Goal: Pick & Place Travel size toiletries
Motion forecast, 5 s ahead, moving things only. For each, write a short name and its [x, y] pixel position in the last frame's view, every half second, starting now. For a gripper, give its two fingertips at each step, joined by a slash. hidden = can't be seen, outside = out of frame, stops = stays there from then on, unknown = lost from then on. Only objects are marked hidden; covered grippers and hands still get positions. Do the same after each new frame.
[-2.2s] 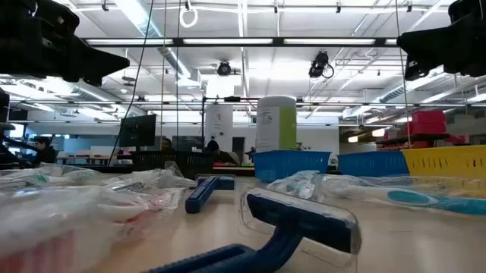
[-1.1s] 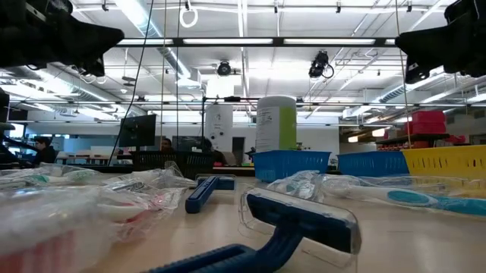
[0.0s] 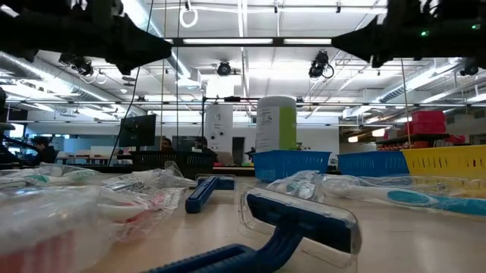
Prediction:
small white toiletry packet: [128, 177] [128, 177] [128, 177] [128, 177] [128, 177] [143, 169] [170, 154] [196, 139] [182, 143] hidden hidden
robot's left gripper: [172, 53]/[172, 46] [160, 119]/[161, 113] [150, 150]/[152, 145] [148, 167]/[152, 163] [142, 184]/[144, 184] [148, 180]/[149, 179] [189, 123]/[190, 119] [197, 141]/[198, 142] [176, 149]/[177, 150] [179, 146]/[183, 148] [211, 124]/[210, 120]
robot's right gripper: [330, 42]/[330, 43] [324, 54]/[325, 54] [312, 54]/[312, 56] [287, 91]/[290, 97] stops

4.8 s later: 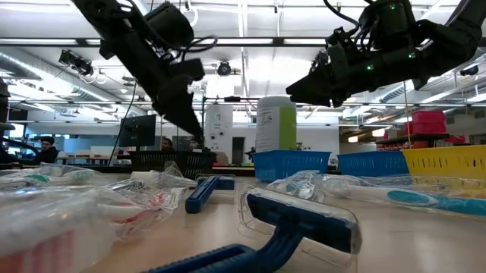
blue disposable razor: [207, 190] [207, 190] [207, 190] [229, 177] [251, 163] [271, 147] [286, 125] [288, 143] hidden hidden hidden
robot's left gripper: [200, 135]/[203, 134] [208, 116]/[203, 109] [207, 187]/[199, 188] [209, 191]/[205, 192] [213, 188]/[211, 189] [269, 135]/[270, 135] [276, 116]/[278, 116] [273, 141]/[276, 143] [270, 139]/[275, 141] [248, 57]/[251, 56] [206, 65]/[207, 61]
robot's right gripper: [286, 91]/[290, 98] [286, 91]/[290, 98] [286, 92]/[290, 98] [286, 91]/[290, 99] [286, 92]/[290, 99] [306, 100]/[310, 103] [322, 94]/[326, 98] [322, 96]/[326, 100] [322, 96]/[326, 100] [322, 95]/[326, 99] [313, 65]/[314, 73]

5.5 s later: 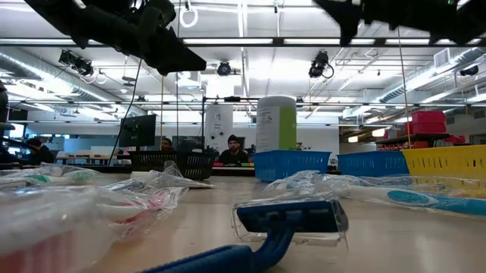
robot's right gripper: outside [317, 56]/[318, 72] [415, 182]/[409, 184] [418, 195]/[415, 194] [347, 131]/[347, 133] [359, 110]/[361, 109] [389, 151]/[395, 148] [350, 130]/[359, 133] [346, 113]/[350, 125] [387, 191]/[387, 199] [397, 196]/[397, 198]

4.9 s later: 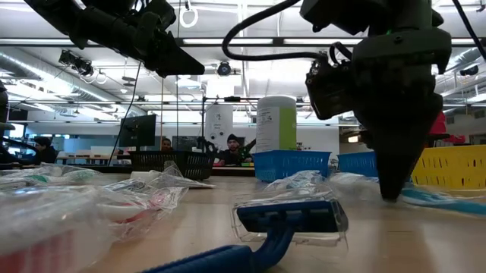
wrapped teal and white toothbrush: [409, 195] [432, 131] [455, 127] hidden hidden hidden hidden hidden hidden hidden hidden
robot's left gripper: [204, 71]/[204, 69] [204, 72]/[204, 69] [204, 72]/[204, 69] [204, 71]/[204, 69] [204, 71]/[204, 69] [204, 71]/[204, 69] [203, 73]/[202, 66] [185, 94]/[184, 88] [117, 133]/[117, 133] [49, 141]/[62, 143] [41, 150]/[62, 153]
robot's right gripper: [389, 197]/[389, 200] [423, 136]/[423, 137] outside outside [467, 132]/[461, 129] [400, 122]/[398, 124] [265, 90]/[268, 91] [271, 112]/[277, 110] [273, 117]/[280, 115] [273, 116]/[279, 115] [271, 115]/[275, 115]

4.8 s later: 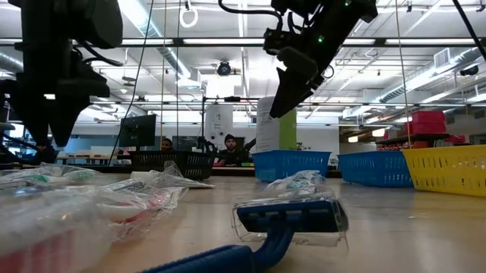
small white toiletry packet: [52, 174] [52, 174] [52, 174] [77, 161] [147, 129] [193, 110] hidden hidden hidden hidden hidden
robot's left gripper: [41, 144]/[61, 146] [25, 163]/[48, 168] [35, 178]/[53, 183] [62, 178]/[69, 179] [173, 116]/[176, 117] [189, 124]/[189, 125] [182, 135]/[182, 137] [219, 109]/[218, 105] [206, 95]/[204, 85] [178, 60]/[166, 42] [175, 54]/[161, 36]
robot's right gripper: [272, 116]/[276, 116] [268, 113]/[273, 114] [267, 113]/[272, 114] [266, 112]/[271, 113] [266, 112]/[271, 113] [266, 112]/[271, 113] [260, 108]/[265, 109] [256, 97]/[257, 104] [267, 10]/[255, 35] outside/[277, 52] [256, 84]/[226, 133]

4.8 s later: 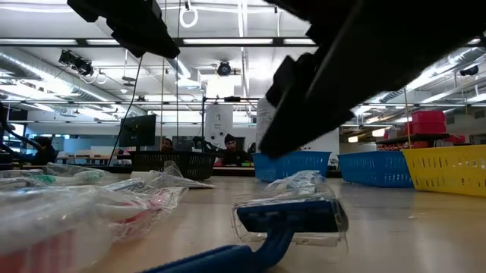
blue disposable razor: [266, 237] [253, 238] [239, 239] [265, 157] [297, 234] [286, 215] [289, 136] [289, 119] [290, 134] [283, 142] hidden
robot's left gripper: [175, 54]/[162, 35] [168, 51]/[154, 30] [163, 48]/[147, 25] [163, 48]/[147, 25] [163, 48]/[147, 25] [163, 48]/[147, 25] [163, 48]/[146, 26] [164, 48]/[148, 26] [164, 48]/[148, 27] [176, 50]/[164, 34] [193, 61]/[186, 49]
robot's right gripper: [317, 105]/[270, 146] [278, 163]/[248, 181] [287, 205]/[265, 216] [296, 210]/[277, 206] [298, 217]/[289, 215] [282, 210]/[277, 209] [295, 128]/[294, 128] [303, 114]/[303, 111] [299, 123]/[300, 120] [298, 141]/[299, 139] [287, 144]/[287, 140]

